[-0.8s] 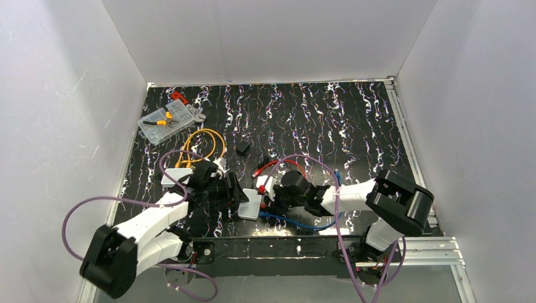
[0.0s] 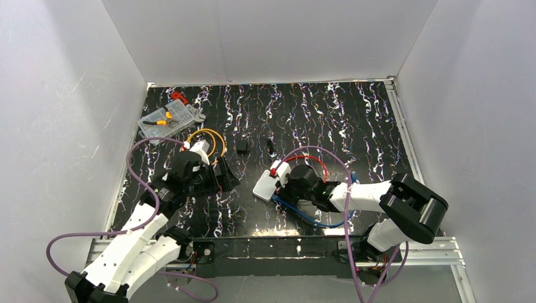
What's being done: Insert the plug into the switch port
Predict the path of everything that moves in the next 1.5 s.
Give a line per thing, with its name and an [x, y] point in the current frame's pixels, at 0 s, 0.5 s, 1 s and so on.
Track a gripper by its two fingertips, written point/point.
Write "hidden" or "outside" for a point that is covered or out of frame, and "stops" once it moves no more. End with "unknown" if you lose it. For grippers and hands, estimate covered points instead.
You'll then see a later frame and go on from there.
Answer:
white network switch: [266, 186] [272, 175] stops
robot's left gripper: [219, 186]/[240, 182] [212, 185]/[234, 182] [207, 180]/[230, 178] [196, 171]/[221, 169]
robot's right gripper: [280, 192]/[281, 191] [282, 184]/[289, 177] [286, 162]/[302, 151] [319, 151]/[341, 145]

